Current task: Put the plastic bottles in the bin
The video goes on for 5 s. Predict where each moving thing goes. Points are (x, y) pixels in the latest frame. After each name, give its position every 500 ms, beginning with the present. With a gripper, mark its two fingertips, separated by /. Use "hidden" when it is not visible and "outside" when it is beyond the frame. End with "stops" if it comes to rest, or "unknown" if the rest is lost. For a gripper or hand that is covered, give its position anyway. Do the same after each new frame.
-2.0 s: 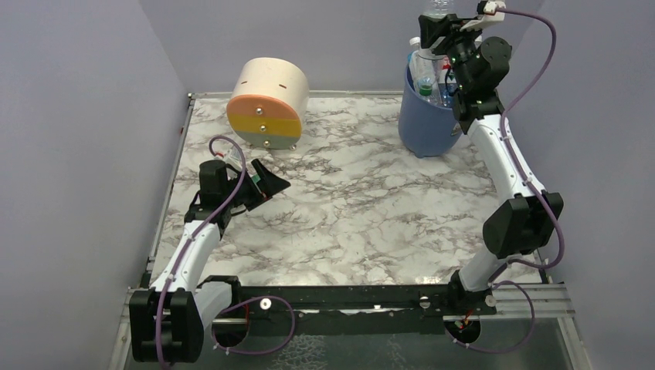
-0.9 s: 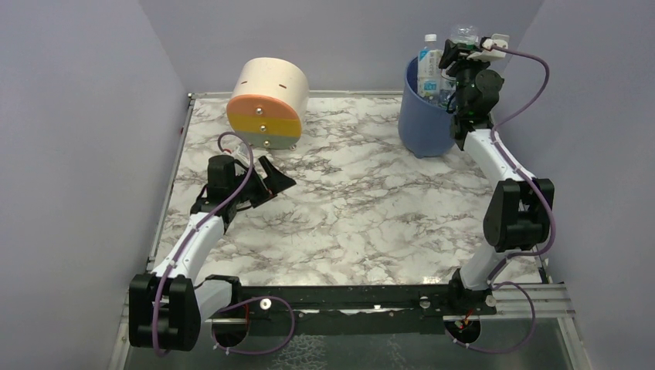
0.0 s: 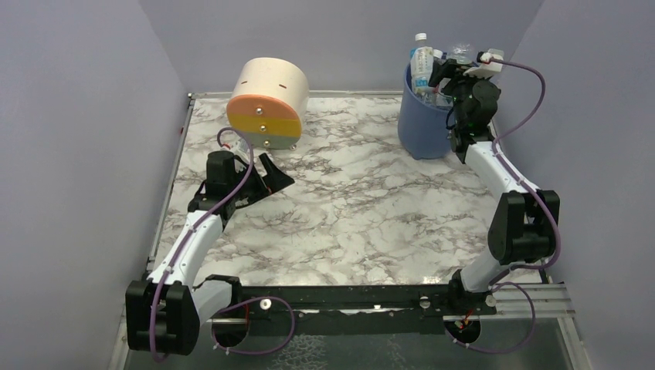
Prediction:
green tea bottle: (237, 197) (237, 197) (237, 197) (237, 197) (241, 200) (250, 210) (262, 223) (274, 238) (283, 252) (281, 255) (275, 244)
robot's left gripper: (273, 189)/(293, 179) (267, 183)/(289, 174) (246, 184)/(271, 173) (211, 189)/(236, 173) (209, 198)/(233, 180) (227, 204)/(250, 187) (250, 213)/(274, 197) (255, 211)/(279, 196) (255, 213)/(279, 198) (261, 227)/(282, 211) (263, 229)/(284, 212)
robot's right gripper: (436, 61)/(464, 66) (446, 46)/(478, 51) (436, 54)/(466, 58) (404, 92)/(428, 89) (381, 116)/(402, 110) (376, 126)/(397, 119) (360, 156)/(377, 147) (338, 192)/(353, 181) (313, 279)/(325, 263) (290, 270)/(302, 261) (291, 232)/(299, 230)

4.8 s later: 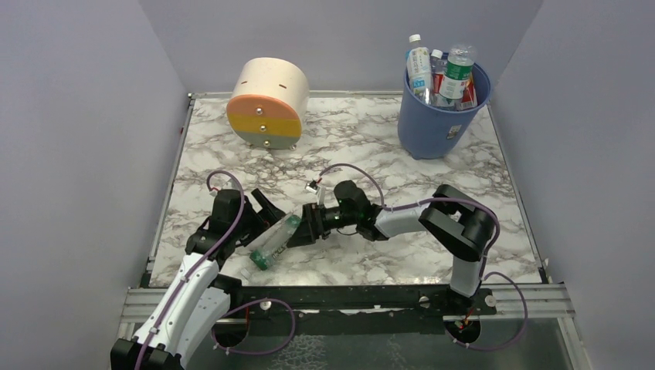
green tea bottle: (274, 243) (276, 244) (283, 255) (285, 259) (285, 248) (300, 235) (311, 225) (323, 216) (330, 213) (339, 210) (348, 207)
robot's left gripper: (263, 229)/(284, 213) (267, 233)/(288, 217) (267, 232)/(288, 216) (267, 232)/(287, 216) (268, 232)/(288, 215) (267, 234)/(287, 218) (282, 238)/(302, 221) (305, 237)/(325, 219) (324, 224)/(342, 206) (327, 219)/(346, 200) (334, 218)/(358, 206)
robot's right gripper: (288, 245)/(297, 241) (294, 228)/(301, 226) (310, 253)/(318, 254) (304, 267)/(309, 268) (285, 227)/(290, 229) (301, 208)/(307, 211) (320, 206)/(328, 206) (338, 196)/(345, 198) (347, 211)/(350, 212) (348, 218)/(350, 219) (351, 198)/(361, 197)

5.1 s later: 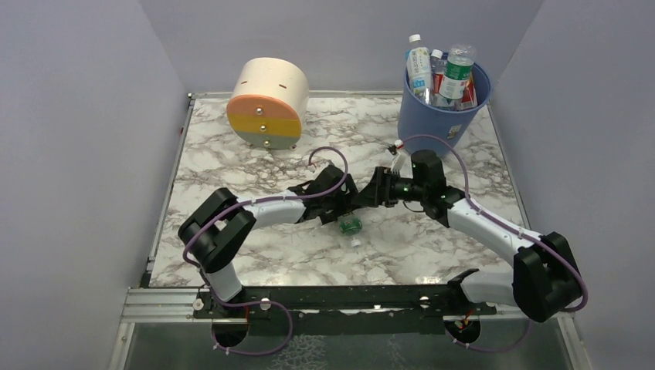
green tea bottle: (348, 208) (357, 208) (351, 211) (344, 214) (346, 211) (349, 208) (353, 209) (357, 210) (357, 210) (366, 187) (377, 158)
robot's left gripper: (340, 216)/(364, 205) (343, 217)/(366, 210) (345, 221)/(365, 217) (335, 227)/(354, 225) (339, 218)/(357, 218) (342, 216)/(359, 218) (346, 216)/(363, 219) (350, 216)/(366, 218) (350, 216)/(368, 219) (349, 210)/(374, 214) (335, 186)/(361, 192)
robot's right gripper: (352, 200)/(362, 200) (358, 199)/(368, 200) (362, 197)/(372, 198) (362, 189)/(372, 190) (360, 182)/(371, 184) (356, 175)/(371, 178) (353, 176)/(367, 180) (353, 177)/(364, 180) (355, 180)/(364, 183) (355, 181)/(364, 184) (358, 156)/(369, 157)

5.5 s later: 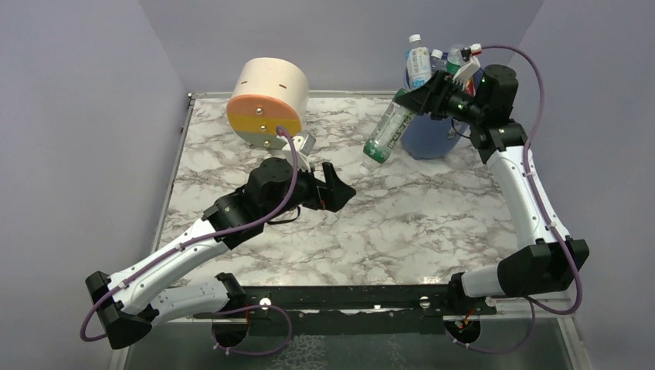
green tea bottle: (389, 128) (444, 80) (483, 65) (506, 60) (504, 68) (486, 72) (477, 76) (472, 82) (468, 86) stops
clear bottle with green and white label: (456, 78) (456, 78) (456, 78) (455, 78) (454, 78) (453, 78) (451, 77) (450, 76) (440, 77) (436, 77) (435, 77)
bottle with red and gold label: (467, 90) (467, 90) (467, 90) (467, 90) (467, 90) (467, 90) (467, 87) (465, 80) (460, 76) stops
robot's right gripper: (399, 99)/(411, 101) (469, 50)/(485, 57) (515, 34)/(537, 45) (542, 27)/(566, 41) (534, 34)/(558, 47) (497, 36)/(523, 43) (490, 39)/(516, 44) (483, 56)/(508, 60) (476, 61)/(499, 66) (467, 63)/(497, 71) (465, 55)/(500, 65)

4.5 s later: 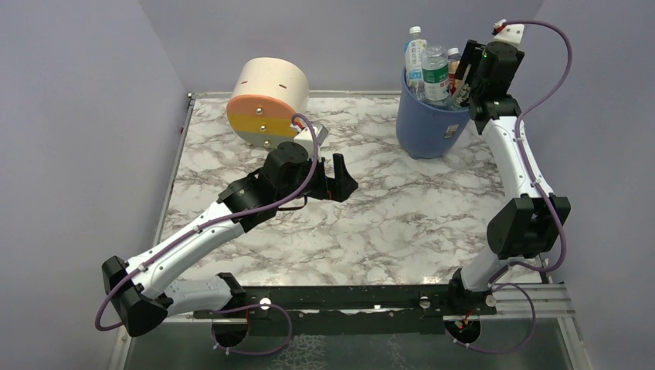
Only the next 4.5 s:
robot's left gripper: (328, 178)/(356, 183) (328, 178)/(356, 184) (326, 164)/(355, 172) (307, 159)/(338, 168) (278, 164)/(309, 169) (243, 173)/(273, 175) (231, 179)/(259, 179) (229, 172)/(258, 172) stops
robot's right gripper: (467, 63)/(497, 70) (465, 55)/(499, 65) (475, 63)/(511, 75) (449, 111)/(482, 118) (425, 165)/(451, 171) (427, 181)/(454, 187) (432, 170)/(459, 176) (422, 170)/(450, 172) (418, 169)/(446, 168) (417, 169)/(445, 168)

